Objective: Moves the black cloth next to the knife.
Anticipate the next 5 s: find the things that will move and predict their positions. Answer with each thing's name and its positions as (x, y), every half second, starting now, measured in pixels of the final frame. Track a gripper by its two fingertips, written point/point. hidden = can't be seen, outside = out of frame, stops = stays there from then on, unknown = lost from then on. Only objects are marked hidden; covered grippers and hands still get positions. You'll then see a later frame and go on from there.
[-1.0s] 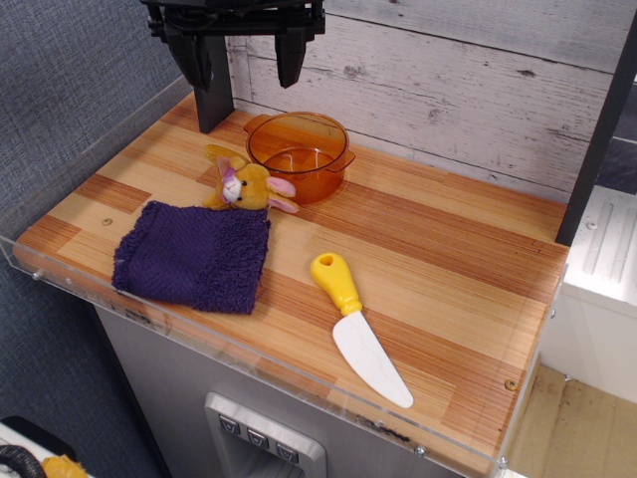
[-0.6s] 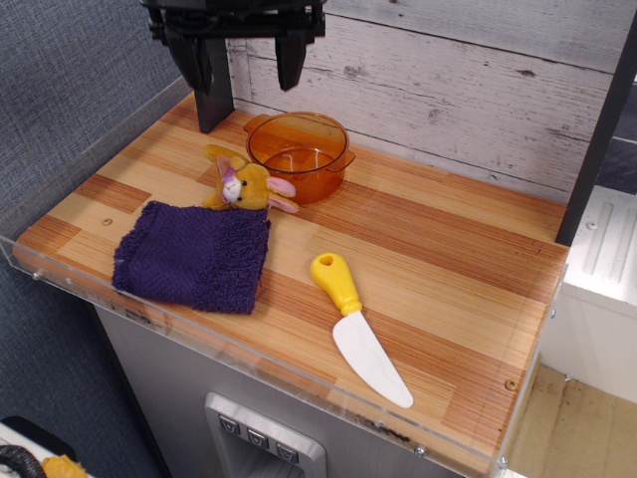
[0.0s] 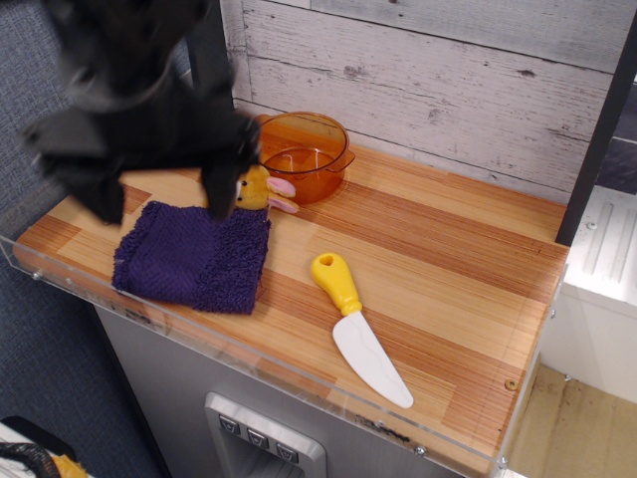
dark purple cloth: (194, 256) (194, 256) (194, 256) (194, 256) (194, 255) (212, 237) (232, 236) (352, 271) (408, 294) (401, 318) (394, 328)
yellow-handled toy knife: (358, 331) (358, 331) (358, 331) (358, 331) (358, 331) (358, 331) (358, 331) (429, 352) (487, 373) (494, 375) (494, 375)
orange plush rabbit: (245, 184) (245, 184) (245, 184) (245, 184) (245, 184) (258, 168) (275, 166) (382, 173) (439, 191) stops
transparent orange pot: (299, 157) (299, 157) (299, 157) (299, 157) (299, 157) (311, 146) (317, 145) (360, 158) stops
black robot gripper: (111, 222)/(221, 216) (86, 233)/(183, 224) (95, 218)/(182, 209) (124, 231)/(206, 223) (157, 248)/(230, 246) (177, 232)/(246, 228) (195, 234)/(264, 226) (314, 259)/(387, 261) (368, 279)/(444, 286) (352, 272)/(432, 282) (320, 144)/(395, 169)

